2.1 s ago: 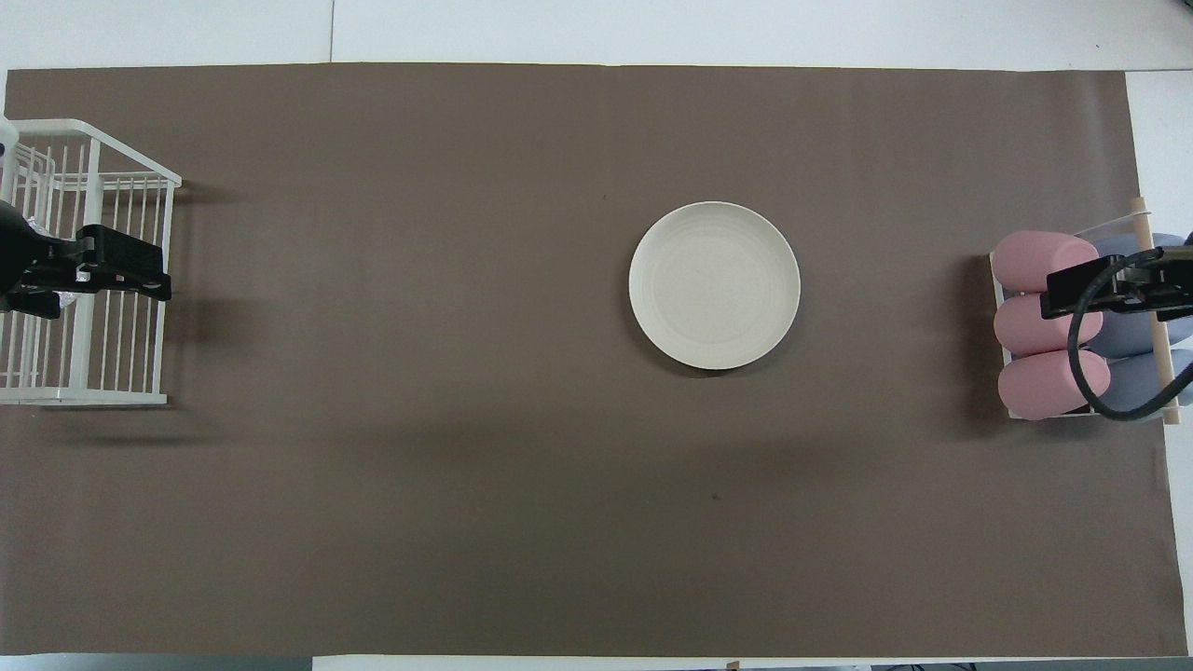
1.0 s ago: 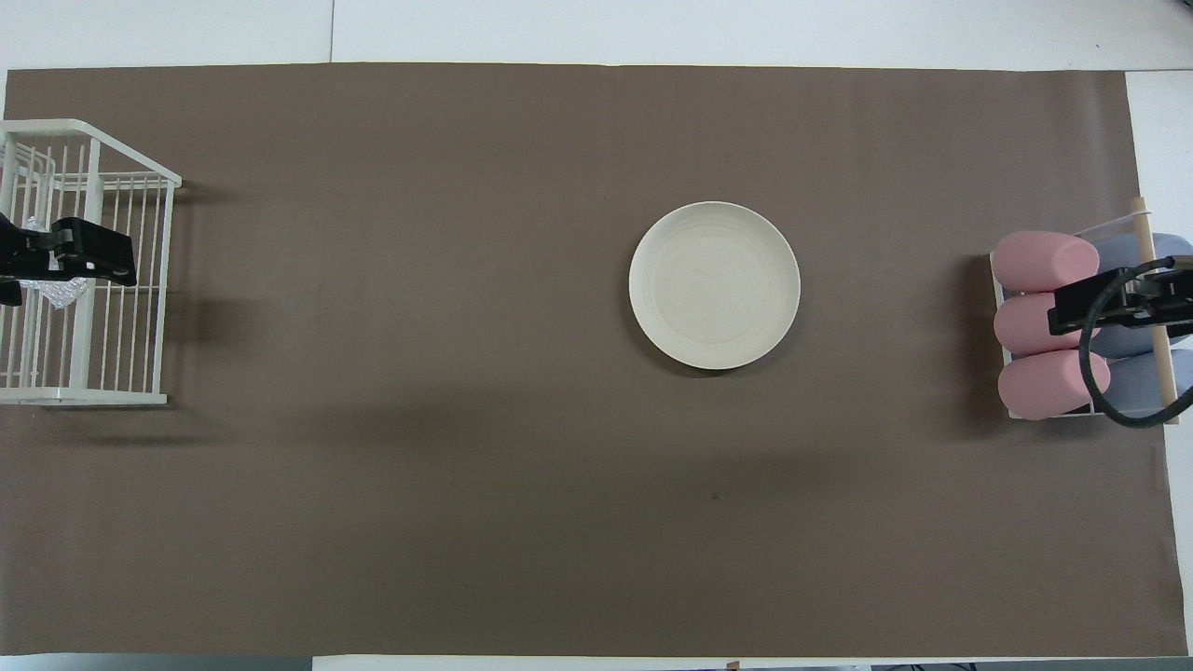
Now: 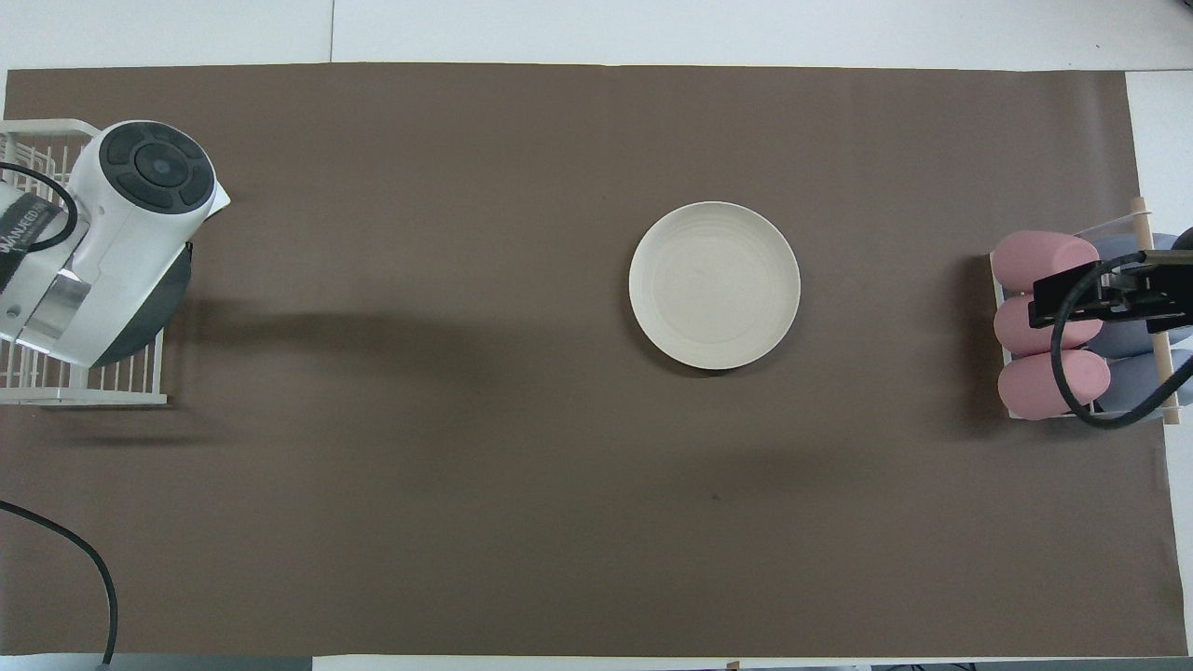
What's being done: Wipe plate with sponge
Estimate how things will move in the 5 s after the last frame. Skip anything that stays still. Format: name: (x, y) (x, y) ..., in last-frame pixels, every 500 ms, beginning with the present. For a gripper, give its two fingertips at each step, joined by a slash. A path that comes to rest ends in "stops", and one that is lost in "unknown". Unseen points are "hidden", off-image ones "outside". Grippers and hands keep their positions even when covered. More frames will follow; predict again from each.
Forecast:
silver mesh sponge: hidden hidden hidden hidden (52, 267) (178, 280) (338, 314) (437, 341) (493, 370) (541, 404) (547, 409)
robot's left gripper: (133, 269)/(33, 253) (112, 269)/(28, 253) (64, 263)/(60, 262) (42, 237)/(38, 236) (87, 261)/(82, 261) (148, 263)/(146, 265) (284, 296)/(284, 299) (394, 323)/(394, 325) (483, 378)/(483, 380) (499, 393)/(499, 395) (503, 396)/(503, 398)
robot's right gripper: (1149, 318)/(1036, 314) (1141, 321)/(1028, 310) (1131, 324)/(1019, 309) (1132, 322)/(1020, 298) (1080, 352)/(996, 279) (993, 438)/(924, 341) (950, 459)/(895, 355) (819, 437)/(796, 328) (671, 444)/(671, 333) (597, 452)/(600, 353) (569, 460)/(569, 371)

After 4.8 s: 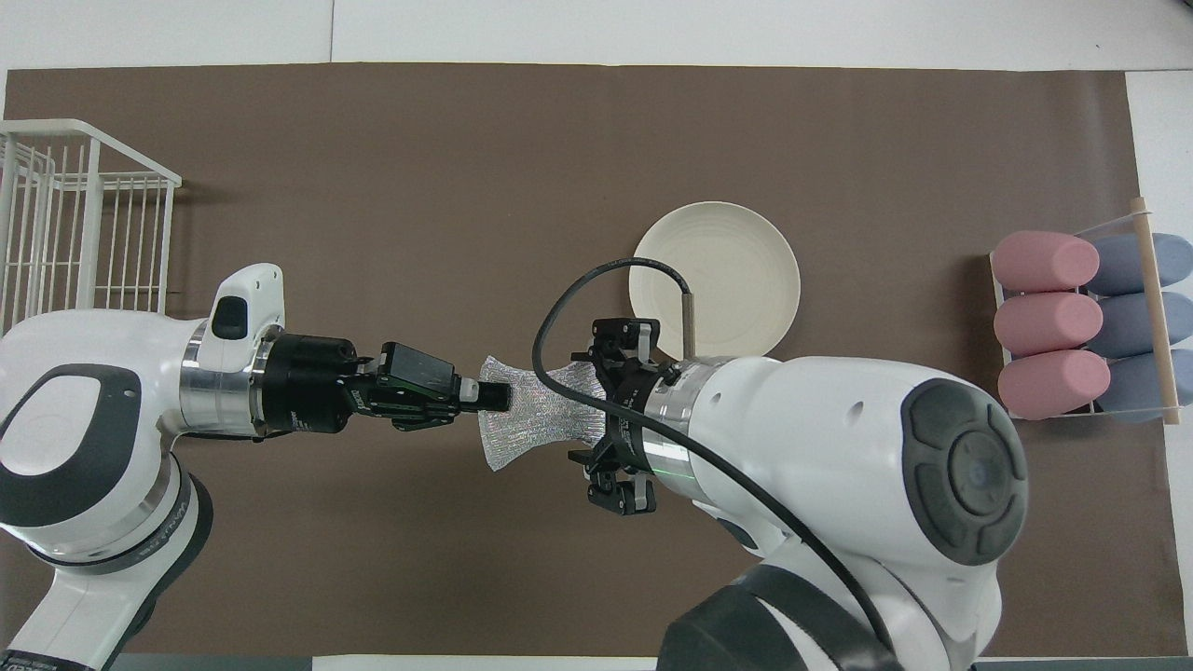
silver mesh sponge: (548, 408) (544, 410) (557, 411) (617, 356) (658, 334) (686, 322) (707, 316) (682, 321) (708, 308) (714, 308) (677, 323)
robot's left gripper: (503, 396)/(503, 398) (504, 397)/(504, 398) (514, 404)/(514, 408) (504, 403)/(494, 431) (443, 393)/(418, 417) (336, 386)/(292, 402) (266, 377)/(201, 383) (253, 374)/(186, 380) (253, 371)/(186, 379) stops
robot's right gripper: (578, 450)/(580, 362) (564, 440)/(563, 391) (577, 405)/(576, 395) (637, 350)/(635, 342) (685, 311)/(683, 305) (700, 317)/(698, 312) (755, 292)/(753, 287) (698, 308)/(696, 302) (731, 291)/(729, 286) (737, 289)/(734, 284) (679, 316)/(677, 311)

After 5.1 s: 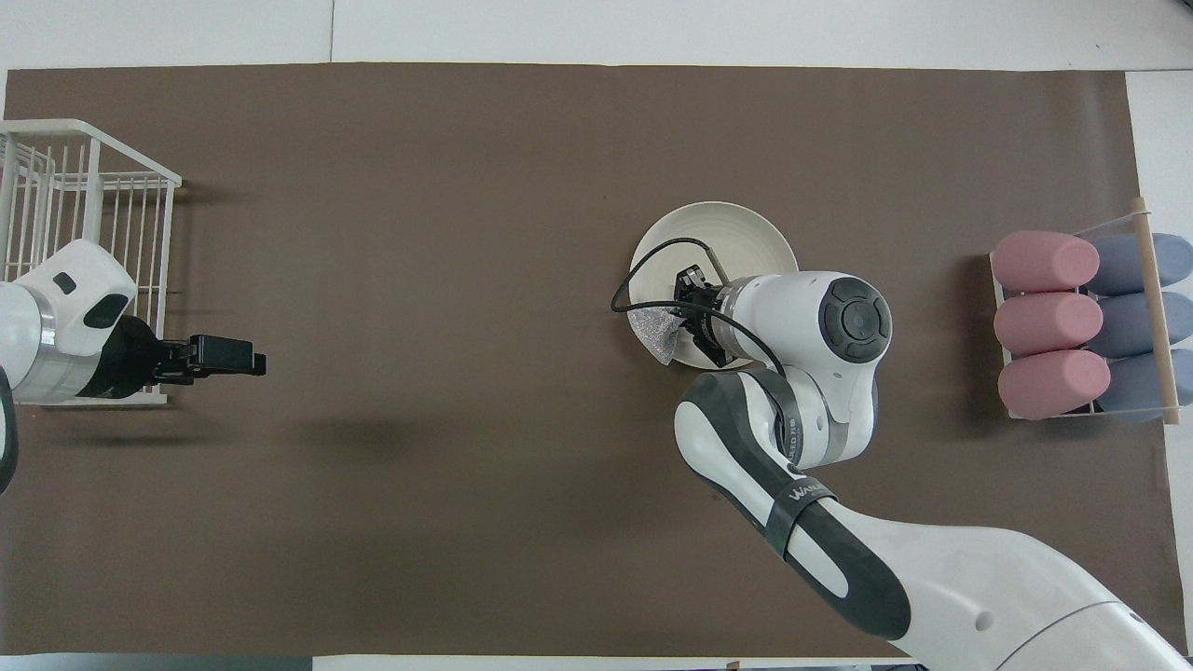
silver mesh sponge: (665, 328) (693, 321) (734, 331) (711, 380) (594, 402) (589, 401) (591, 400) (594, 397) (596, 383) (500, 374) (388, 378)
robot's left gripper: (256, 364)/(189, 374) (256, 363)/(189, 374) (302, 341)/(251, 366) (383, 321)/(361, 360) (465, 345)/(449, 386) (549, 385)/(527, 410) (577, 384)/(563, 400) (577, 391)/(575, 393) (564, 385)/(562, 387) (477, 376)/(476, 378) (361, 383)/(358, 384)
robot's right gripper: (680, 317)/(677, 311) (714, 304)/(711, 297) (784, 320)/(780, 311) (716, 386)/(713, 376) (622, 393)/(620, 384) (625, 389)/(622, 380) (630, 385)/(628, 375) (632, 384)/(629, 374) (728, 392)/(682, 318) (943, 319)/(845, 281) (1097, 297)/(991, 294)

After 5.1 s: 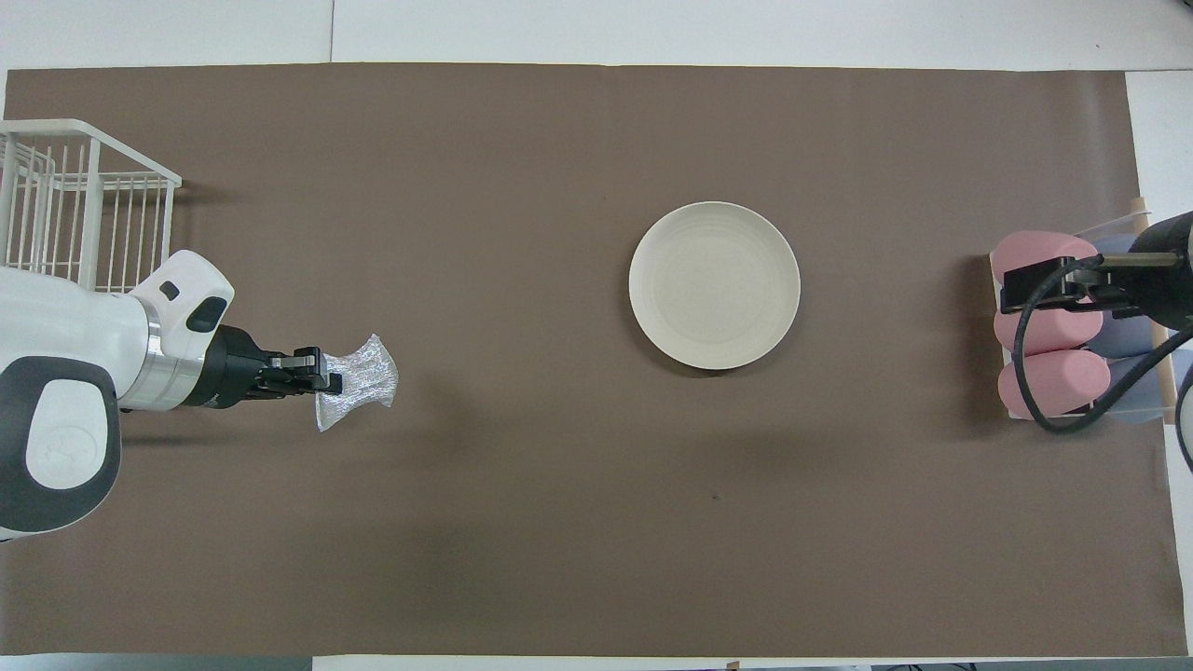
silver mesh sponge: (356, 380) (257, 355) hidden hidden (32, 267) hidden hidden hidden hidden (60, 283) (60, 283)
robot's left gripper: (339, 383)/(335, 384) (245, 357)/(240, 357) (131, 340)/(126, 339) (31, 304)/(25, 303) (41, 284)/(36, 283) (37, 289)/(32, 288) (60, 289)/(41, 286) (102, 292)/(11, 279) (102, 287)/outside (109, 264)/outside (101, 288)/outside
robot's right gripper: (1113, 303)/(1007, 299) (1118, 313)/(1017, 309) (1191, 315)/(1091, 311) outside/(1114, 314) outside/(1118, 315) outside/(1116, 320) outside/(1118, 317) outside/(1111, 319) outside/(1109, 319) outside/(1099, 317) outside/(1090, 315)

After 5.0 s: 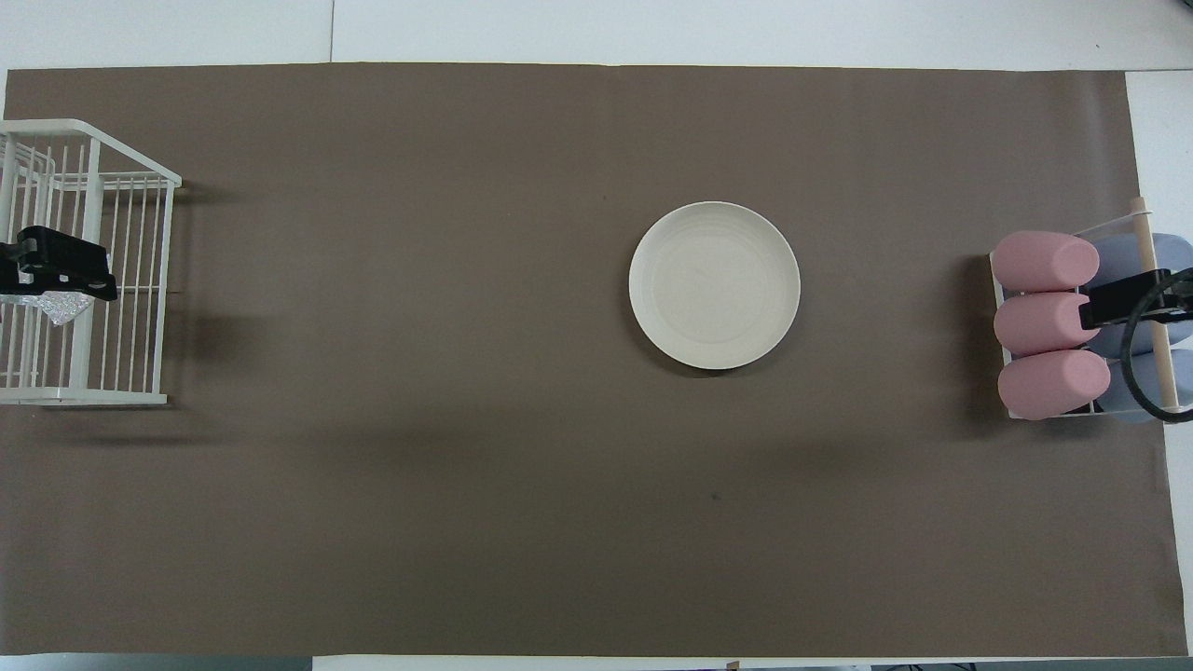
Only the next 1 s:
robot's left gripper: (102, 290)/outside (157, 295)/(56, 311) (158, 289)/(57, 305)

